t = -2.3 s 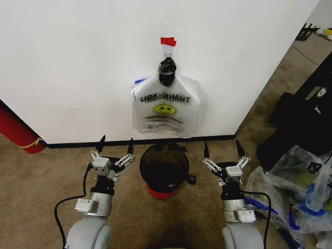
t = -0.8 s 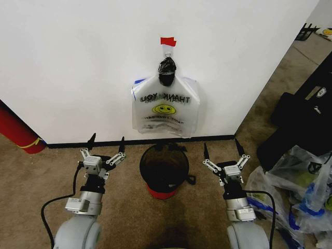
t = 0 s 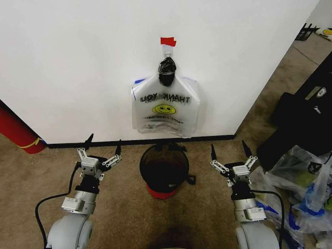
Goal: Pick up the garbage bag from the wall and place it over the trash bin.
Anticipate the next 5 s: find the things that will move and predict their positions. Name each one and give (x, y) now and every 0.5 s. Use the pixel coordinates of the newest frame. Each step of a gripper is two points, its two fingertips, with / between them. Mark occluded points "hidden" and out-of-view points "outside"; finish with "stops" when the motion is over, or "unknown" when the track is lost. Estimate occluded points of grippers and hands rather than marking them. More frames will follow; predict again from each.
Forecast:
robot's left gripper: (94, 135)/(120, 140) (92, 132)/(119, 141) (94, 132)/(120, 141) (96, 132)/(122, 141) (100, 133)/(126, 140) (99, 134)/(124, 141) (103, 135)/(127, 142) (102, 136)/(126, 143) stops
robot's right gripper: (240, 142)/(214, 146) (237, 139)/(212, 149) (233, 140)/(208, 150) (233, 140)/(208, 150) (206, 113)/(186, 112) (177, 86)/(162, 78) (170, 82)/(158, 76) (165, 79)/(161, 77) (166, 81)/(166, 81) (166, 98)/(166, 98) (172, 120)/(172, 120)

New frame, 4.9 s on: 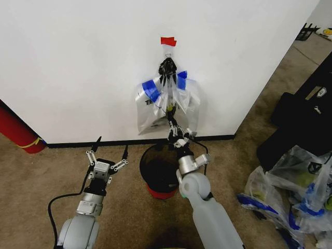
clear plastic bag with blue handles: (167, 104) (170, 109) (173, 114) (177, 119) (176, 119) (177, 117) (177, 116) (170, 115) (167, 114) stops
robot's right gripper: (170, 116)/(170, 116) (178, 131)/(178, 131) (183, 148)/(183, 148) (185, 165)/(185, 165) (188, 170)/(188, 170) (203, 146)/(203, 146) (206, 156)/(204, 156) (213, 158)/(200, 160) (208, 129)/(187, 139) (188, 114)/(177, 130) (175, 111)/(168, 127)

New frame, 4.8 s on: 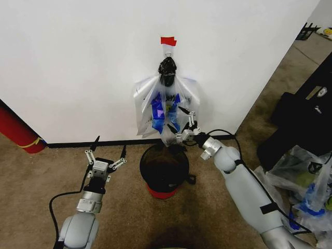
clear plastic bag with blue handles: (167, 114) (167, 114) (169, 114) (170, 115) (169, 115) (166, 114) (167, 115) (168, 115) (168, 116) (165, 120) (163, 129)
robot's left gripper: (100, 137)/(125, 144) (96, 137)/(121, 143) (99, 137)/(124, 144) (106, 134)/(131, 139) (129, 128)/(152, 134) (153, 132)/(173, 136) (152, 126)/(171, 131) (154, 127)/(165, 128) (158, 129)/(158, 129) (136, 129)/(136, 129) (122, 138)/(122, 138)
robot's right gripper: (179, 108)/(170, 124) (176, 114)/(171, 127) (184, 117)/(182, 121) (185, 121)/(185, 121) (186, 117)/(186, 117) (181, 119)/(181, 119) (184, 122)/(184, 122) (186, 122)/(186, 122) (187, 120)/(187, 120) (198, 130)/(198, 130) (197, 151)/(197, 151)

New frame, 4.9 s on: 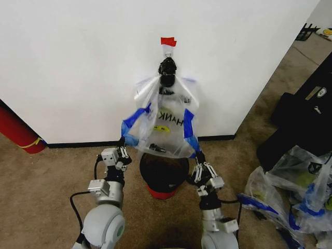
clear plastic bag with blue handles: (163, 129) (164, 130) (164, 134) (160, 151) (165, 154) (166, 154) (167, 162) (167, 168) (166, 169) stops
robot's left gripper: (124, 136)/(124, 136) (122, 135)/(122, 135) (120, 132)/(120, 132) (122, 143)/(122, 143) (130, 150)/(130, 150) (142, 142)/(142, 142) (142, 159)/(142, 159) (135, 175)/(135, 175) (134, 182)/(134, 182) (131, 181)/(131, 181) (131, 186)/(132, 186)
robot's right gripper: (198, 148)/(198, 148) (200, 147)/(200, 147) (204, 134)/(203, 134) (189, 145)/(189, 145) (200, 148)/(199, 148) (186, 156)/(186, 156) (194, 169)/(194, 169) (198, 189)/(198, 189) (198, 188)/(198, 188) (198, 177)/(198, 177) (196, 171)/(196, 171)

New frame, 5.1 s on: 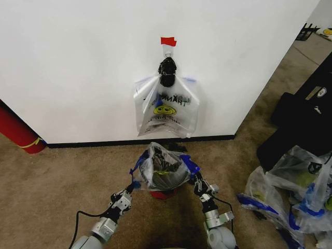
clear plastic bag with blue handles: (164, 169) (164, 169) (164, 169) (164, 169) (165, 169) (165, 170) (165, 170) (164, 172) (164, 176) (164, 179) (164, 181)
black mesh bin with red base: (164, 170) (164, 170) (164, 170) (164, 170) (164, 170) (164, 170) (164, 169) (163, 170) (161, 173) (161, 177) (161, 182)
robot's left gripper: (132, 184)/(133, 184) (130, 183)/(135, 188) (128, 175)/(144, 190) (142, 138)/(157, 153) (167, 128)/(179, 142) (164, 130)/(170, 146) (166, 142)/(168, 149) (161, 149)/(162, 152) (149, 157)/(149, 157) (137, 170)/(137, 170) (138, 177)/(139, 177)
robot's right gripper: (195, 170)/(195, 170) (201, 176)/(198, 177) (212, 167)/(199, 176) (221, 139)/(198, 149) (249, 141)/(221, 148) (247, 150)/(218, 156) (247, 150)/(218, 156) (244, 149)/(216, 155) (234, 148)/(208, 155) (228, 149)/(203, 157) (224, 152)/(200, 161)

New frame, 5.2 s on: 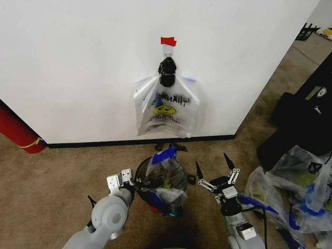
clear plastic bag with blue handles: (164, 182) (165, 182) (165, 183) (166, 183) (166, 183) (166, 183) (166, 183) (166, 183) (167, 183) (169, 179) (170, 175)
black mesh bin with red base: (161, 184) (162, 184) (163, 184) (163, 184) (163, 184) (163, 184) (163, 184) (163, 184) (163, 184) (166, 178) (168, 172)
robot's left gripper: (141, 177)/(141, 177) (133, 161)/(143, 160) (141, 170)/(160, 173) (147, 176)/(155, 177) (153, 176)/(153, 176) (151, 174)/(151, 174) (152, 175)/(153, 175) (152, 176)/(152, 176) (153, 177)/(153, 177) (155, 177)/(155, 177) (153, 168)/(153, 168)
robot's right gripper: (222, 155)/(198, 164) (220, 157)/(197, 166) (220, 158)/(197, 167) (219, 160)/(196, 168) (213, 160)/(191, 169) (191, 162)/(173, 168) (186, 168)/(170, 172) (184, 170)/(170, 172) (181, 172)/(176, 173) (181, 172)/(181, 172) (188, 164)/(187, 164)

